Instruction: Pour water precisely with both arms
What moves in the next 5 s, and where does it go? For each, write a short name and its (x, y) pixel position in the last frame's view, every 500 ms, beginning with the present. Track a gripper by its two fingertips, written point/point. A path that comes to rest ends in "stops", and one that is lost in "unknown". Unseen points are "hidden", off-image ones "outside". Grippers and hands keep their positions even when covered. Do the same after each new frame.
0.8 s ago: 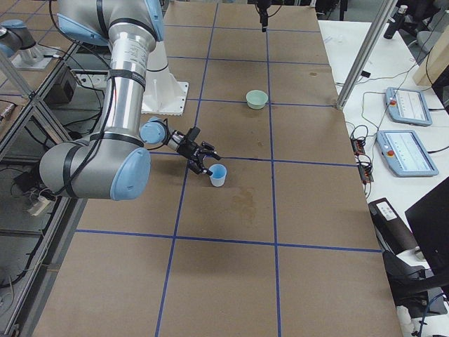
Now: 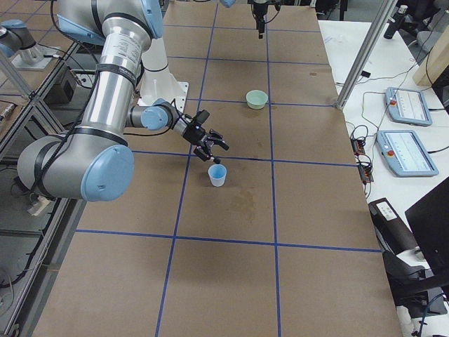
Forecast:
light green bowl: (257, 100) (257, 100) (257, 100) (257, 100) (257, 100) (257, 100) (258, 97) (259, 90) (252, 72) (245, 54) (241, 44)
robot's left gripper: (257, 34)/(259, 42) (253, 51)/(256, 58) (256, 70)/(259, 76) (257, 83)/(261, 89) (255, 88)/(259, 96) (254, 92)/(256, 98) (255, 96)/(255, 96) (259, 84)/(259, 84) (259, 58)/(259, 58) (245, 42)/(245, 42) (241, 40)/(241, 41)
robot's right gripper: (230, 150)/(222, 162) (245, 142)/(238, 151) (261, 140)/(258, 147) (271, 151)/(273, 161) (276, 161)/(280, 174) (278, 161)/(284, 176) (280, 164)/(286, 181) (280, 174)/(287, 194) (270, 181)/(276, 203) (264, 184)/(270, 206) (263, 184)/(269, 207)

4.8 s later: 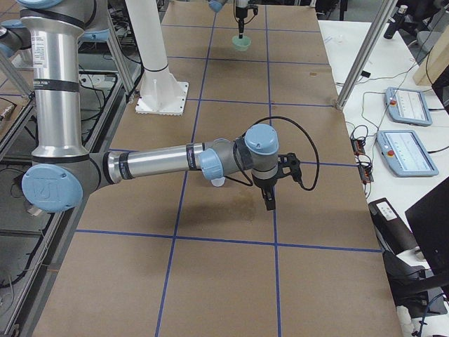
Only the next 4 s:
robot's left gripper: (241, 40)/(241, 40) (241, 41)/(241, 41) (241, 41)/(241, 41) (242, 40)/(242, 42) (246, 30)/(246, 36) (255, 14)/(253, 22) (260, 1)/(257, 7) outside/(255, 2) outside
robot's right gripper: (264, 184)/(269, 207) (264, 185)/(269, 207) (264, 185)/(270, 207) (264, 185)/(270, 207) (262, 188)/(267, 210) (258, 198)/(263, 220) (255, 201)/(259, 224) (251, 197)/(252, 220) (249, 198)/(249, 222)

